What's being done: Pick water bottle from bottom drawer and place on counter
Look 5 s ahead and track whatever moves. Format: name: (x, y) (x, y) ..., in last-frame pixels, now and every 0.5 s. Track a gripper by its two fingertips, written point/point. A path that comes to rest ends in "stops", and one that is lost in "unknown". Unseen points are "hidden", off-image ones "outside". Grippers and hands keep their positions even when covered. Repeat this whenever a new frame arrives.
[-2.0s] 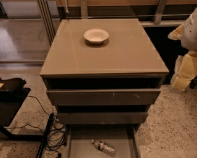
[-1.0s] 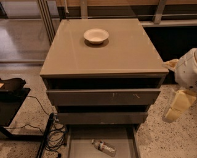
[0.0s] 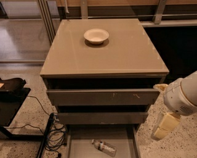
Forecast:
yellow two-finger gripper: (154, 87)/(154, 138) (144, 98)/(139, 145) (136, 105)/(129, 148) (130, 110)/(121, 150) (127, 112)/(118, 150) (126, 114)/(117, 151) (127, 118)/(118, 152) (124, 124)/(116, 155) (123, 126)/(116, 156) (123, 127)/(115, 156) (123, 129)/(115, 156)

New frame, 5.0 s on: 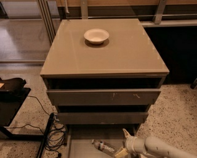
clear plastic water bottle: (105, 148) (105, 148) (105, 148) (105, 148) (104, 148) (105, 148) (105, 148) (110, 144) (114, 139) (118, 134) (121, 129)
yellow two-finger gripper: (123, 129)/(115, 156) (120, 133)/(113, 157) (115, 135)/(109, 157) (111, 137)/(105, 157) (109, 140)/(104, 157) (108, 142)/(104, 155) (109, 143)/(106, 154) (114, 139)/(110, 150) (118, 135)/(115, 145) (122, 130)/(120, 141) (126, 126)/(124, 136)

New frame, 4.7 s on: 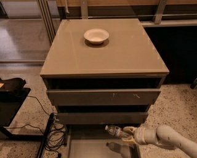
clear plastic water bottle: (119, 132) (122, 128) (124, 124) (128, 120) (133, 116) (137, 107) (146, 94) (155, 82) (157, 74) (149, 62) (141, 49)
yellow two-finger gripper: (124, 129)/(122, 139) (127, 124)/(125, 135) (130, 119)/(128, 131) (133, 116)/(131, 127) (137, 111)/(136, 124) (142, 101)/(140, 115) (151, 88)/(150, 103) (160, 75)/(159, 92) (162, 66)/(160, 85) (155, 54)/(153, 71) (148, 43)/(145, 58)

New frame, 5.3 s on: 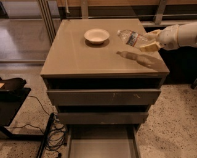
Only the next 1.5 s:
clear plastic water bottle: (136, 40) (127, 42) (119, 48) (119, 48)
yellow two-finger gripper: (144, 35)/(140, 48) (135, 37)/(130, 50) (127, 43)/(122, 55) (127, 43)/(122, 55)

